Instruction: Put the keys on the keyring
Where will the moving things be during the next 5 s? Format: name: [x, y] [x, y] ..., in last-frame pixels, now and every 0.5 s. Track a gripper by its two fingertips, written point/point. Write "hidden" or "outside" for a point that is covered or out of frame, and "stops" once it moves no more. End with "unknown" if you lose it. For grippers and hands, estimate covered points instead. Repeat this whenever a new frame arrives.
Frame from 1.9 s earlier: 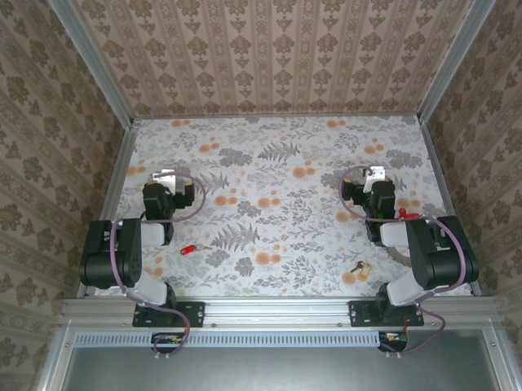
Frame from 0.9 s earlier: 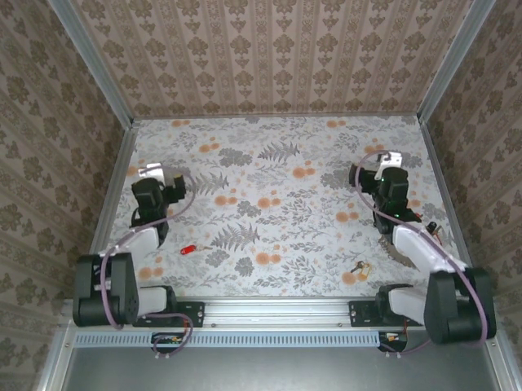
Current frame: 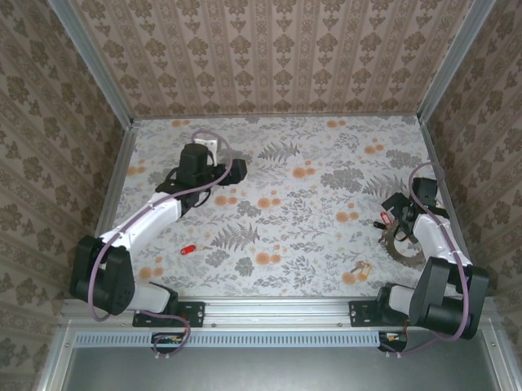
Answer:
large metal keyring with tags: [405, 244] [402, 242] [393, 237] [372, 226] [339, 216] [309, 213] [299, 214] [299, 214] [299, 215] [297, 214] [296, 209]
robot's left gripper: [214, 165]/[241, 164] [221, 164]/[248, 165] [221, 163]/[248, 165] [219, 165]/[247, 166] [212, 165]/[241, 165] [211, 170]/[236, 168] [259, 185]/[272, 185] [276, 200]/[285, 200] [279, 205]/[285, 205] [279, 205]/[284, 205] [276, 202]/[284, 202]
robot's right gripper: [391, 206]/[410, 229] [379, 212]/[396, 234] [360, 210]/[380, 229] [333, 205]/[356, 217] [302, 204]/[326, 211] [271, 210]/[292, 212] [315, 195]/[327, 201] [315, 206]/[327, 213] [311, 209]/[322, 214] [311, 209]/[316, 211] [311, 206]/[312, 207]

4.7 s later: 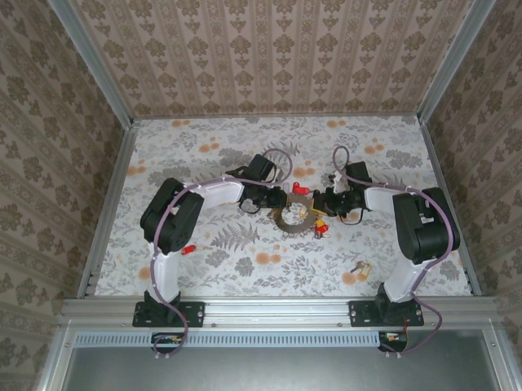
large metal keyring with tags: [296, 213] [296, 206] [293, 192] [292, 188] [295, 184] [293, 173] [291, 162] [289, 152] stops
robot's left gripper: [279, 204]/[284, 204] [266, 194]/[282, 194] [263, 177]/[279, 175] [277, 177]/[283, 176] [282, 172]/[283, 172] [277, 154]/[277, 154] [274, 142]/[274, 142] stops
robot's right gripper: [311, 208]/[313, 209] [314, 200]/[315, 200] [313, 185]/[313, 185] [311, 179]/[311, 179] [313, 174]/[314, 175] [337, 154]/[349, 153] [330, 180]/[340, 172] [316, 192]/[322, 185] [312, 185]/[316, 181] [307, 184]/[311, 180] [308, 181]/[312, 176]

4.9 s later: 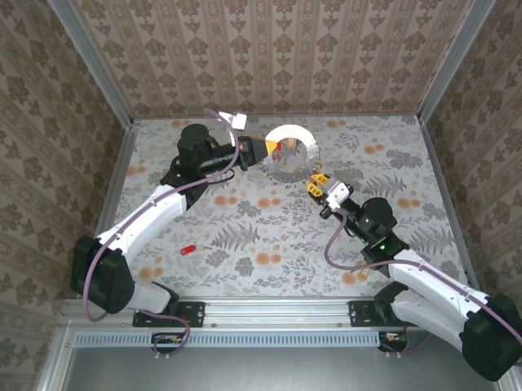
robot's right gripper: [307, 181]/[312, 176] [307, 181]/[312, 176] [306, 182]/[312, 176] [305, 182]/[310, 177] [307, 186]/[314, 179] [310, 194]/[315, 189] [306, 186]/[311, 181] [305, 183]/[310, 178] [305, 181]/[309, 178] [304, 179]/[308, 175] [306, 176]/[309, 173]

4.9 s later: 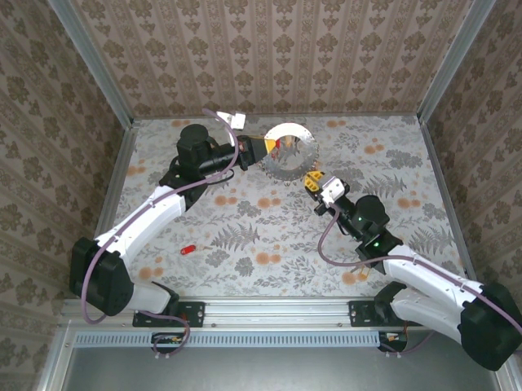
large metal keyring with tags: [290, 152] [291, 153] [290, 154] [289, 158] [287, 161] [288, 170] [299, 197] [300, 216] [290, 225] [289, 230] [288, 231]
robot's left gripper: [272, 142]/[273, 142] [273, 143]/[274, 143] [273, 143]/[273, 143] [273, 142]/[273, 142] [266, 149]/[267, 149] [264, 165]/[268, 162] [262, 184]/[269, 177] [256, 188]/[268, 183] [271, 188]/[278, 197] [273, 198]/[276, 207] [282, 203]/[283, 212]
robot's right gripper: [306, 176]/[309, 173] [305, 176]/[308, 173] [305, 176]/[309, 173] [307, 175]/[308, 174] [307, 177]/[308, 176] [309, 172]/[309, 172] [307, 178]/[307, 178] [300, 192]/[300, 192] [293, 201]/[293, 201] [290, 206]/[290, 206] [289, 209]/[289, 209]

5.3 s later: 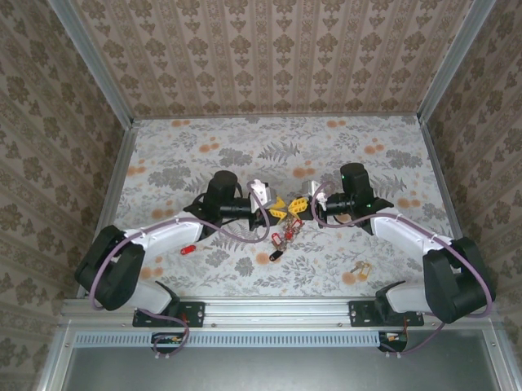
robot's left gripper: [284, 206]/[286, 215] [288, 210]/[288, 210] [286, 211]/[286, 211] [287, 210]/[287, 210] [287, 208]/[287, 212] [288, 211]/[288, 211] [286, 207]/[286, 207] stops
robot's right gripper: [289, 210]/[289, 209] [289, 209]/[289, 208] [292, 212]/[292, 209] [292, 210]/[292, 209] [290, 210]/[291, 210] [291, 210]/[291, 210] [298, 202]/[301, 193] [347, 219]/[358, 222] [364, 252]/[373, 259] [366, 254]/[374, 262] [360, 256]/[367, 264]

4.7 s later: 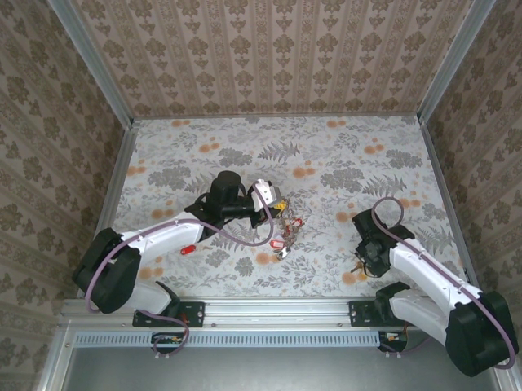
key with yellow tag: [361, 269] [356, 262] [347, 251] [343, 247] [341, 246] [341, 246] [341, 246] [341, 245] [341, 245] [341, 245] [339, 240]
robot's right gripper: [365, 257]/[372, 265] [356, 252]/[362, 259] [346, 240]/[347, 241] [337, 236]/[343, 238] [339, 238]/[342, 238] [339, 238]/[342, 239] [339, 238]/[342, 239] [339, 238]/[341, 238] [339, 238]/[341, 239] [339, 238]/[341, 239] [339, 232]/[339, 232]

